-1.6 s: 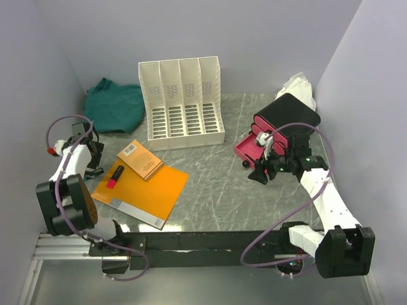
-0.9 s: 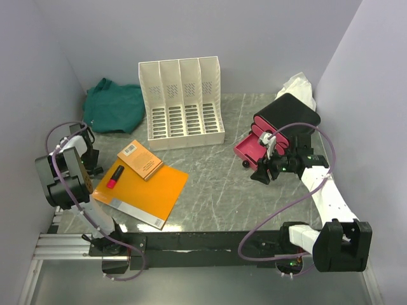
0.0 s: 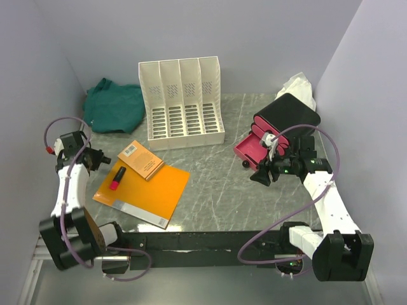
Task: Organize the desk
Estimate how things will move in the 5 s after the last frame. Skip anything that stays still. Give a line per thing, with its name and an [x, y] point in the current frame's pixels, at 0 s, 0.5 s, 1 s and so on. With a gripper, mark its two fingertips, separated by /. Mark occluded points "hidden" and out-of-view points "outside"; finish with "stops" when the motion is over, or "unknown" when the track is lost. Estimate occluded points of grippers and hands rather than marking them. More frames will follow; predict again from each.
black highlighter with blue cap: [100, 158] [154, 161] [203, 168] [223, 170] [232, 168] [236, 164] [250, 159] [256, 157] stops
robot's left gripper: [100, 160]/[102, 156] [156, 156]/[159, 154] [200, 172]/[202, 172] [227, 173]/[230, 173] [230, 169]/[234, 169] [217, 168]/[232, 169] [167, 171]/[186, 169] [139, 173]/[158, 164] [131, 175]/[148, 163] [118, 180]/[130, 163] [105, 177]/[119, 160]
robot's right gripper: [250, 177]/[256, 167] [250, 178]/[255, 168] [236, 164]/[243, 153] [226, 152]/[237, 151] [228, 156]/[231, 156] [232, 154]/[233, 153] [246, 151]/[248, 150] [256, 152]/[259, 151] [256, 149]/[258, 148] [245, 151]/[255, 142] [244, 158]/[253, 148]

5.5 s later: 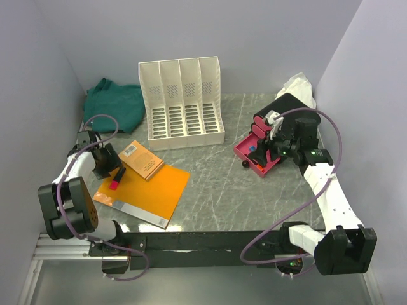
black highlighter with pink cap: [118, 178] [118, 178] [122, 179] [126, 179] [135, 177] [165, 163] [200, 151] [216, 150] [237, 147] [256, 148] [262, 153]
robot's left gripper: [110, 175]/[122, 167] [113, 177]/[124, 171] [119, 178]/[125, 174] [122, 178]/[129, 174] [132, 180]/[135, 177] [163, 162]/[165, 160] [197, 148]/[199, 145] [216, 150]/[218, 148] [201, 151]/[214, 141] [167, 185]/[181, 179] [167, 188]/[181, 183]
robot's right gripper: [249, 154]/[259, 144] [251, 154]/[260, 143] [252, 153]/[262, 143] [254, 152]/[264, 143] [252, 163]/[260, 152] [220, 169]/[223, 156] [205, 162]/[214, 152] [214, 157]/[219, 154] [235, 149]/[237, 148] [257, 151]/[260, 149] [262, 154]/[266, 151]

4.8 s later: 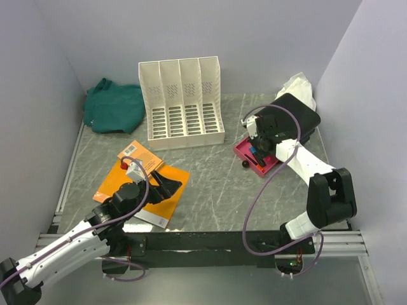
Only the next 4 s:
pink drawer with black knob: [257, 154] [257, 154] hidden hidden hidden hidden [272, 141] stops
robot's left gripper: [167, 188]/[180, 182] [167, 186]/[181, 182] [165, 184]/[179, 180] [165, 184]/[179, 180] [165, 184]/[179, 180] [160, 178]/[175, 175] [142, 152]/[164, 149] [120, 145]/[143, 141] [113, 149]/[136, 145]
robot's right gripper: [261, 153]/[264, 151] [259, 156]/[266, 150] [239, 166]/[239, 166] [252, 166]/[252, 166] [264, 155]/[264, 154] [265, 155]/[267, 152] [264, 142]/[285, 127] [286, 131]/[313, 124] [302, 125]/[330, 128]

